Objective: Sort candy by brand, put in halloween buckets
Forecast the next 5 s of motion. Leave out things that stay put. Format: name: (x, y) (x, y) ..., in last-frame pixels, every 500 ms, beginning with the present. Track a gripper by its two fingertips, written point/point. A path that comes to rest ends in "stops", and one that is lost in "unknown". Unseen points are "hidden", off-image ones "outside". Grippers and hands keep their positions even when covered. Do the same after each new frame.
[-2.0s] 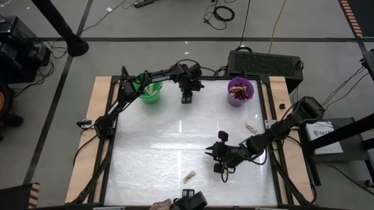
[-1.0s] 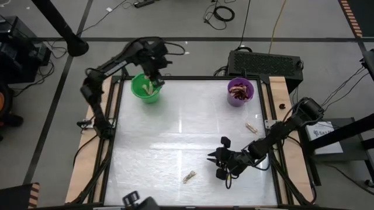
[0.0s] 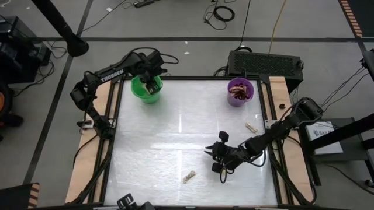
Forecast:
cream wrapped candy: (251, 128) (251, 128) hidden (251, 128) hidden hidden hidden (194, 140) (194, 147) stops
robot's left gripper: (148, 80)/(151, 86) (145, 90)/(149, 97) (158, 106)/(158, 115) (160, 129)/(158, 137) (163, 135)/(160, 143) (164, 138)/(161, 146) (166, 139)/(163, 148) (176, 144)/(172, 154) (191, 146)/(189, 155) (193, 141)/(191, 150) (194, 141)/(192, 150)
robot's right gripper: (205, 151)/(205, 148) (212, 168)/(212, 165) (232, 129)/(233, 127) (244, 129)/(252, 124) (247, 130)/(255, 124) (250, 128)/(252, 127) (223, 125)/(224, 124) (193, 143)/(193, 142) (194, 149)/(194, 148) stops

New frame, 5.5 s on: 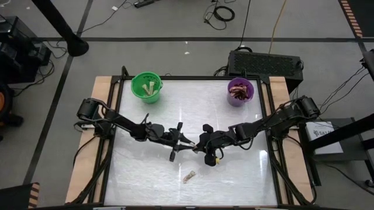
cream wrapped candy: (194, 148) (187, 138) (167, 116) (146, 91) (147, 90) (148, 91) stops
robot's left gripper: (194, 144)/(194, 148) (194, 144)/(193, 146) (167, 112)/(168, 115) (146, 84)/(148, 87) (142, 80)/(146, 84) (155, 92)/(157, 98) (170, 140)/(167, 149) (181, 171)/(176, 179) (189, 190)/(184, 197) (190, 191)/(185, 198) (186, 186)/(182, 194)
robot's right gripper: (194, 149)/(194, 148) (193, 149)/(193, 146) (197, 141)/(200, 133) (195, 144)/(197, 135) (198, 154)/(199, 145) (199, 158)/(200, 149) stops

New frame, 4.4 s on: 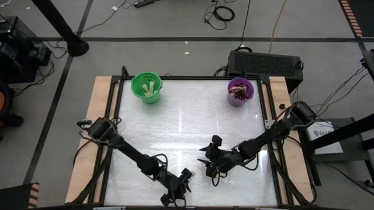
cream wrapped candy: (189, 177) (189, 177) (189, 177) (189, 177) (188, 175) (188, 175) (185, 174) (172, 152) (151, 105) (146, 86) (150, 90)
robot's left gripper: (191, 193)/(185, 200) (187, 187)/(183, 195) (185, 186)/(181, 193) (188, 182)/(184, 190) (187, 176)/(184, 183) (187, 178)/(184, 183) (185, 180)/(185, 180) (171, 160)/(171, 160) (145, 97)/(145, 97) (149, 86)/(149, 86) (148, 83)/(151, 86)
robot's right gripper: (198, 159)/(200, 150) (197, 157)/(199, 149) (197, 157)/(199, 148) (196, 154)/(198, 146) (196, 156)/(198, 148) (196, 156)/(198, 148) (196, 156)/(198, 148) (196, 157)/(198, 148) (195, 148)/(198, 140) stops

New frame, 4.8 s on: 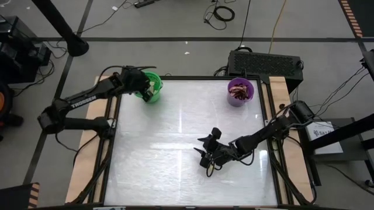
robot's left gripper: (149, 84)/(150, 86) (148, 84)/(151, 87) (152, 103)/(153, 107) (150, 112)/(150, 116) (152, 116)/(152, 121) stops
robot's right gripper: (194, 147)/(197, 139) (194, 146)/(197, 138) (199, 138)/(201, 129) (215, 127)/(216, 126) (227, 127)/(227, 127) (227, 129)/(227, 129) (228, 132)/(228, 132) (228, 131)/(228, 131) (233, 130)/(233, 130) (235, 127)/(235, 127) (235, 127)/(235, 127)

